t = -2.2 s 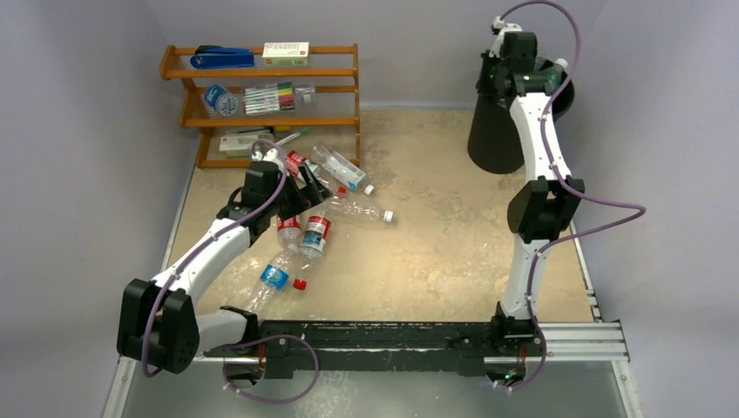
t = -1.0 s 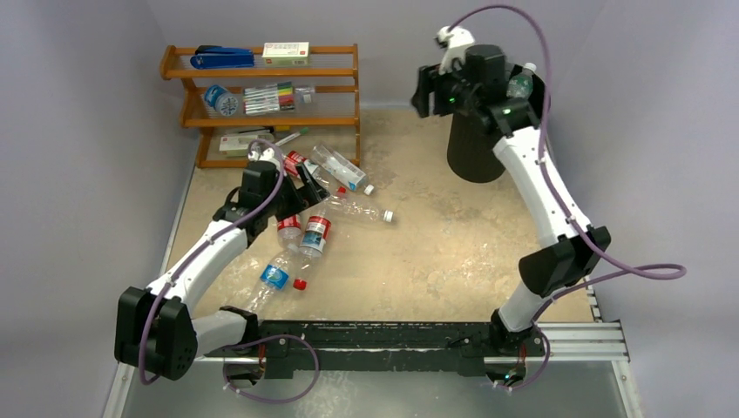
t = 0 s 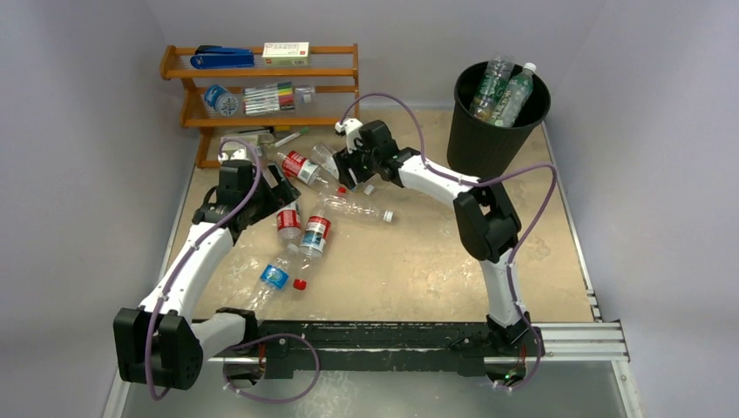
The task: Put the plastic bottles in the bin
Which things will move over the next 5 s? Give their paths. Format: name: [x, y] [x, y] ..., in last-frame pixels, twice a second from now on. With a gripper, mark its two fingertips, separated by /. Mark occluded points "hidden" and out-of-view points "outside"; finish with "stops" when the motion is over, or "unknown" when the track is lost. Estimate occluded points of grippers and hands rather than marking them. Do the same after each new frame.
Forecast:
clear bottle with pale blue-white label: [341, 169] [341, 169] [342, 167] [351, 164] [405, 119] [461, 73] [490, 59] [486, 89] [488, 99] stops
green-labelled bottle with white cap: [514, 97] [514, 97] [514, 97] [514, 97] [513, 98] [512, 100] [512, 102] hidden [515, 121] stops
robot's right gripper: [340, 181]/[356, 168] [341, 177]/[358, 163] [343, 181]/[355, 170] [352, 179]/[364, 168] [390, 120]/[407, 112] [472, 58]/[493, 57] [481, 80]/[499, 80] [472, 104]/[494, 105] [482, 80]/[517, 81] [406, 108]/[436, 96] [353, 185]/[371, 163]

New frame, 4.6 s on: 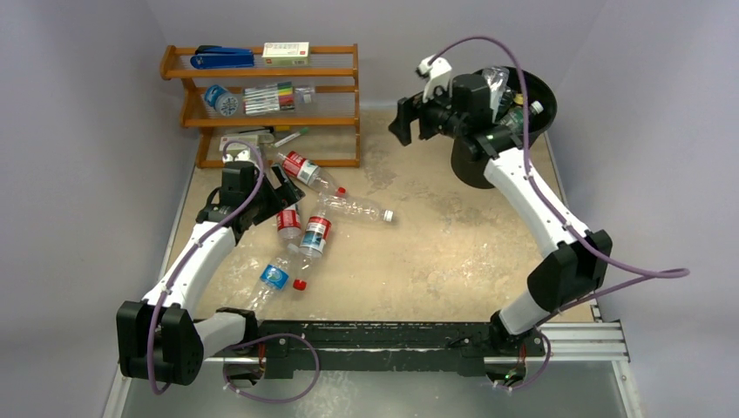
clear unlabelled bottle with white cap: [357, 209] [356, 209] [352, 209] [351, 208] [356, 182] [409, 121] [484, 70] [513, 67] [517, 79] [517, 107] [524, 116]
robot's right gripper: [389, 127]/[416, 112] [349, 195]/[366, 174] [346, 221]/[361, 199] [352, 219]/[362, 204] [351, 198]/[363, 182] [392, 140]/[410, 129] [482, 63]/[507, 62] [502, 70]/[525, 74] [502, 71]/[532, 79] [505, 64]/[537, 71] [421, 102]/[451, 97]

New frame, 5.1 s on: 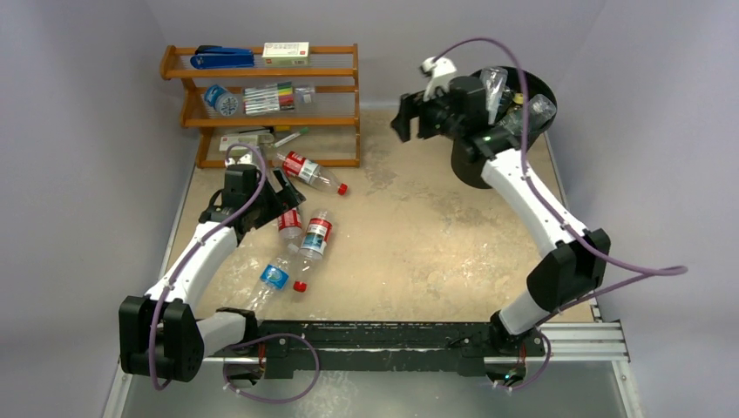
red-capped bottle with red label: [311, 172] [311, 172] [311, 172] [311, 172] [310, 172] [318, 173] [355, 152] [419, 82] [481, 64] [493, 78] [494, 93]
robot's right gripper: [392, 123]/[420, 113] [338, 173]/[358, 155] [327, 190]/[344, 172] [316, 181]/[332, 163] [315, 186]/[328, 170] [326, 191]/[335, 181] [360, 177]/[371, 166] [421, 114]/[438, 107] [480, 83]/[498, 82] [486, 89]/[504, 90] [480, 91]/[509, 93]

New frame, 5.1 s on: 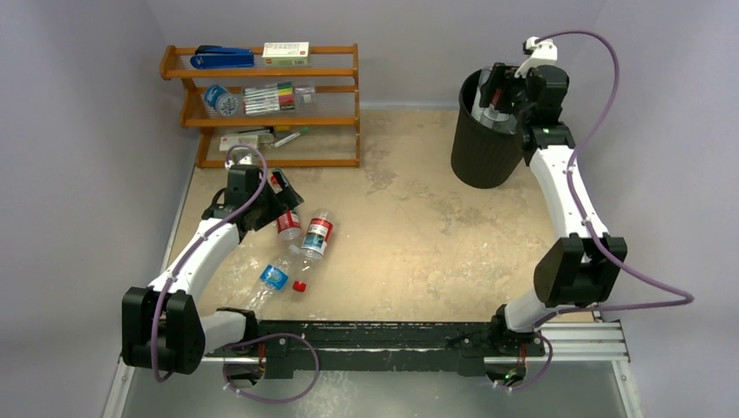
red-capped bottle with red and blue picture label: [313, 247] [313, 247] [313, 247] [313, 247] [313, 247] [313, 247] [313, 247] [313, 247] [313, 248] [336, 246] [362, 246]
robot's left gripper: [275, 216]/[301, 199] [275, 216]/[302, 199] [276, 215]/[302, 198] [277, 215]/[303, 198] [286, 217]/[310, 200] [286, 217]/[310, 201] [280, 227]/[304, 211] [276, 229]/[300, 212] [279, 228]/[304, 210] [291, 235]/[311, 221] [292, 235]/[312, 221]
robot's right gripper: [484, 87]/[514, 89] [483, 77]/[515, 76] [397, 132]/[422, 123] [356, 187]/[376, 176] [359, 222]/[380, 213] [363, 235]/[380, 227] [368, 248]/[383, 245] [349, 234]/[365, 235] [322, 226]/[337, 230] [314, 222]/[329, 226] [323, 229]/[336, 230]

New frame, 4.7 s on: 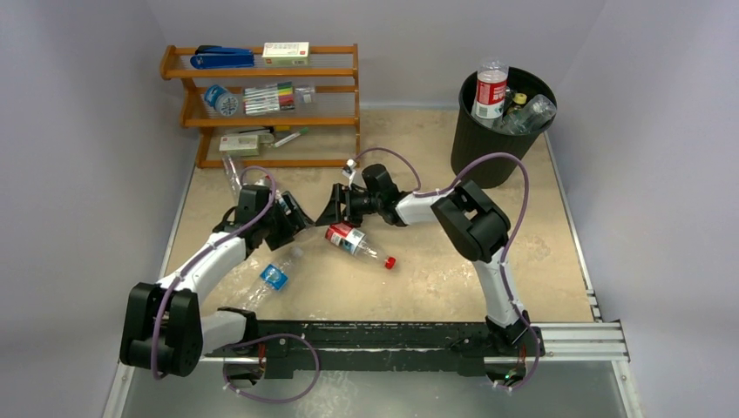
red-capped bottle with red label: [490, 95] [490, 95] [493, 96] [497, 98] [501, 98] [504, 96] [504, 95] [502, 96] [502, 98] [505, 100] [508, 100]
red-capped bottle with red and blue picture label: [356, 245] [368, 247] [421, 192] [474, 136] [520, 85] [527, 71] [529, 84] [526, 98] [522, 103] [525, 104] [530, 109]
robot's left gripper: [293, 237]/[313, 223] [291, 233]/[312, 219] [291, 234]/[312, 219] [291, 234]/[312, 219] [291, 233]/[312, 218] [291, 233]/[312, 218] [290, 233]/[311, 218] [290, 234]/[311, 219] [289, 233]/[311, 218] [285, 236]/[308, 219] [277, 228]/[303, 210]
robot's right gripper: [317, 225]/[330, 228] [331, 225]/[346, 224] [368, 177]/[384, 176] [470, 53]/[490, 56] [511, 26]/[529, 33] [522, 17]/[543, 22] [528, 26]/[547, 32] [528, 47]/[548, 52] [518, 61]/[547, 68] [518, 53]/[555, 63] [515, 62]/[554, 68]

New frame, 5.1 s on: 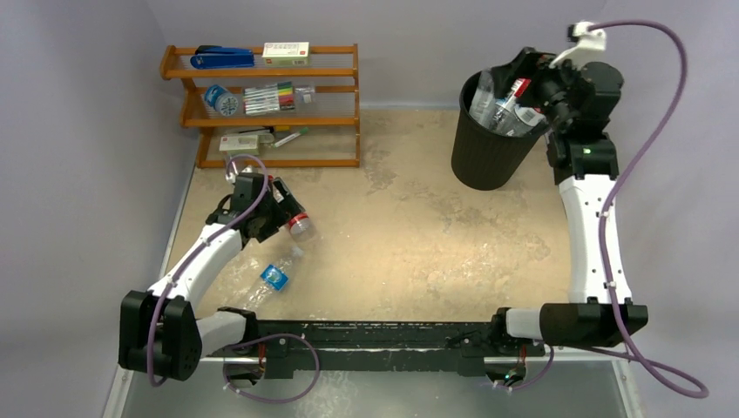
red-capped bottle with red, white and teal label: [290, 209] [290, 208] [291, 206] [305, 196] [338, 183] [364, 182] [374, 178] [384, 174] [456, 88] [479, 76] [492, 86]
robot's left gripper: [277, 228]/[302, 209] [279, 230]/[303, 210] [287, 222]/[302, 210] [295, 212]/[311, 201] [334, 203]/[350, 197] [355, 203]/[370, 201] [360, 201]/[376, 201] [346, 198]/[369, 196] [332, 198]/[358, 195] stops
robot's right gripper: [493, 68]/[531, 71] [421, 102]/[452, 94] [396, 137]/[423, 128] [381, 151]/[402, 144] [371, 160]/[385, 157] [368, 164]/[380, 161] [365, 169]/[372, 167] [370, 167]/[377, 165] [466, 56]/[481, 55] [506, 35]/[528, 37] [514, 44]/[540, 48]

